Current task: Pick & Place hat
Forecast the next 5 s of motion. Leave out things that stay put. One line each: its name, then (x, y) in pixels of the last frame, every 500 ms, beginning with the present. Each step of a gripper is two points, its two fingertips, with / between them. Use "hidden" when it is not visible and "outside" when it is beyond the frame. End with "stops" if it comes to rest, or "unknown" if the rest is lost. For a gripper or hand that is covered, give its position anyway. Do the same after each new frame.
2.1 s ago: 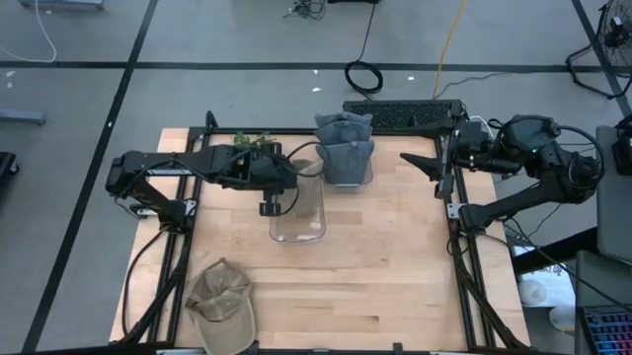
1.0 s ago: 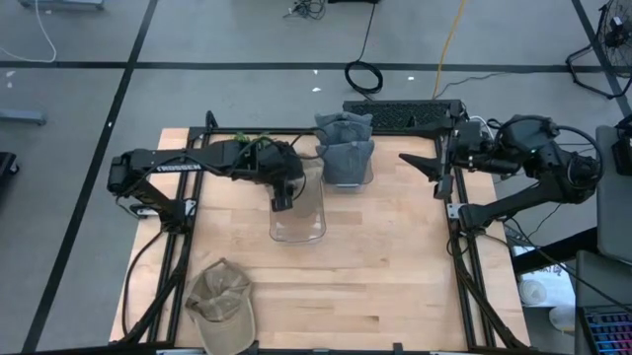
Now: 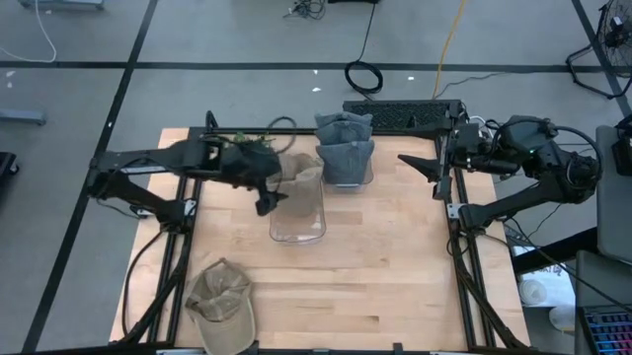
tan baseball cap: (221, 307) (221, 307) (221, 307) (221, 307) (221, 307) (221, 307) (221, 307) (220, 307) (228, 305) (239, 291) (257, 257)
robot's left gripper: (281, 171)/(288, 195) (257, 207)/(260, 225) (232, 263)/(224, 284) (237, 283)/(219, 307) (248, 290)/(227, 308) (258, 298)/(238, 312) (255, 312)/(236, 323) (249, 317)/(238, 323) (246, 311)/(245, 311) (257, 293)/(257, 294) (269, 262)/(269, 263)
robot's right gripper: (398, 156)/(401, 134) (391, 160)/(394, 138) (370, 169)/(373, 148) (364, 171)/(368, 151) (364, 170)/(368, 150) (365, 179)/(367, 158) (366, 186)/(367, 164) stops

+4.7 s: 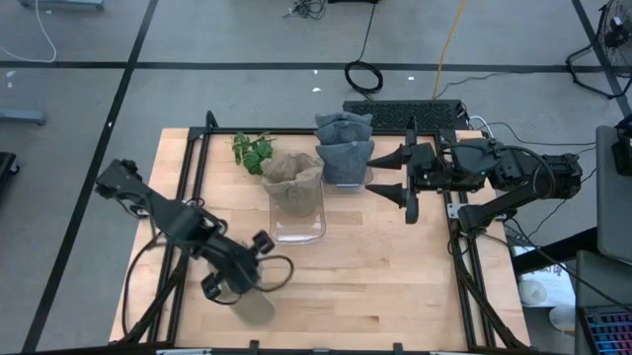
tan baseball cap: (241, 282) (268, 240) (285, 204) (285, 176) (317, 159) (339, 167) (350, 169) (381, 145) (390, 136) (376, 136) (358, 132)
robot's left gripper: (258, 280)/(258, 280) (279, 250)/(279, 251) (285, 201)/(285, 202) (285, 191)/(285, 191) (322, 178)/(322, 179) (352, 198)/(352, 198) (355, 201)/(355, 202) (348, 194)/(352, 206) (326, 170)/(340, 197) (316, 178)/(318, 201) (320, 156)/(320, 180)
robot's right gripper: (366, 186)/(367, 166) (366, 180)/(367, 167) (364, 215)/(355, 209) (366, 210)/(356, 214) (375, 199)/(362, 204) (382, 190)/(369, 195) (376, 198)/(376, 198) (404, 183)/(404, 183) (404, 177)/(404, 177) (379, 181)/(379, 181) (352, 185)/(352, 185)

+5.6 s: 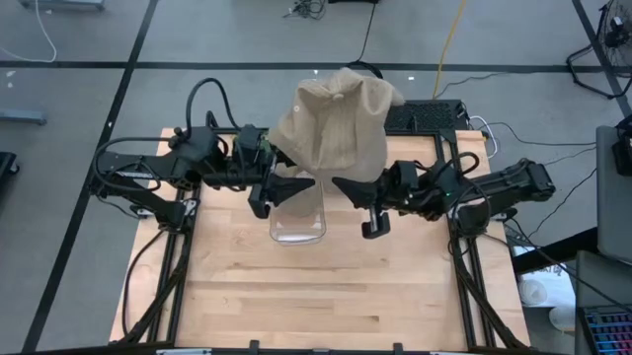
tan baseball cap: (336, 127) (328, 145) (321, 163) (324, 178) (336, 190) (354, 197) (362, 218) (336, 226) (310, 233) (299, 236) (297, 234)
robot's left gripper: (319, 156)/(315, 180) (317, 172)/(317, 175) (305, 197)/(304, 197) (296, 223)/(296, 224) (299, 219)/(299, 219) (301, 206)/(293, 222) (301, 170)/(290, 199) (299, 182)/(288, 205) (303, 200)/(292, 224) (304, 207)/(296, 226) (291, 222)/(290, 222)
robot's right gripper: (336, 177)/(336, 177) (332, 176)/(332, 176) (330, 215)/(326, 201) (356, 224)/(344, 201) (353, 216)/(353, 215) (375, 221)/(375, 221) (386, 249)/(386, 249) (360, 261)/(360, 261) (330, 257)/(330, 257) (319, 258)/(319, 258) (322, 259)/(322, 259)

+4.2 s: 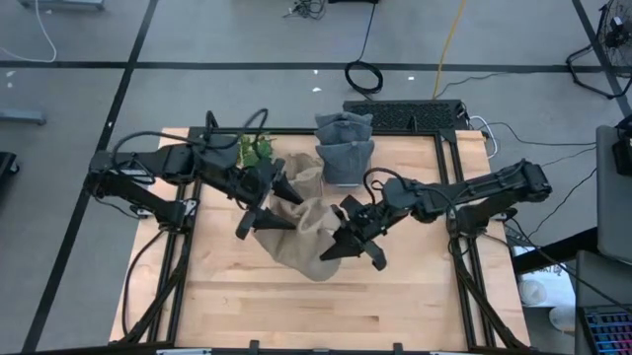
tan baseball cap: (299, 237) (298, 235) (297, 234) (291, 221) (278, 191) (283, 190) (292, 193) (298, 206) stops
robot's left gripper: (305, 204)/(295, 227) (299, 218)/(296, 225) (280, 224)/(279, 224) (262, 210)/(262, 210) (265, 189)/(265, 189) (275, 184)/(275, 184) (290, 193)/(290, 193) (297, 197)/(297, 197) (302, 205)/(302, 205) (299, 212)/(299, 212) (296, 190)/(296, 197)
robot's right gripper: (322, 257)/(322, 257) (319, 256)/(319, 256) (321, 258)/(321, 257) (349, 249)/(340, 236) (377, 200)/(371, 184) (391, 194)/(385, 177) stops

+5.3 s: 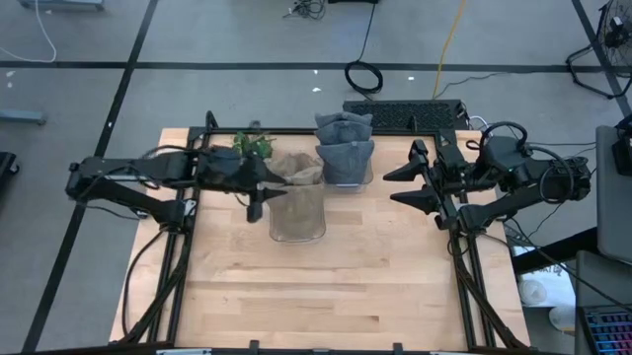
robot's left gripper: (287, 183)/(288, 193) (259, 164)/(258, 175) (233, 172)/(231, 184) (239, 187)/(237, 197) (245, 198)/(243, 208) (249, 205)/(247, 214) (248, 205)/(246, 214) (247, 203)/(245, 213) (238, 195)/(236, 205) stops
robot's right gripper: (390, 195)/(384, 179) (389, 196)/(384, 179) (378, 209)/(373, 193) (379, 220)/(374, 205) (380, 219)/(376, 207) (380, 223)/(376, 211) (389, 220)/(386, 207) (393, 216)/(391, 204) (397, 202)/(398, 190) (398, 198)/(401, 188) (403, 191)/(407, 181)

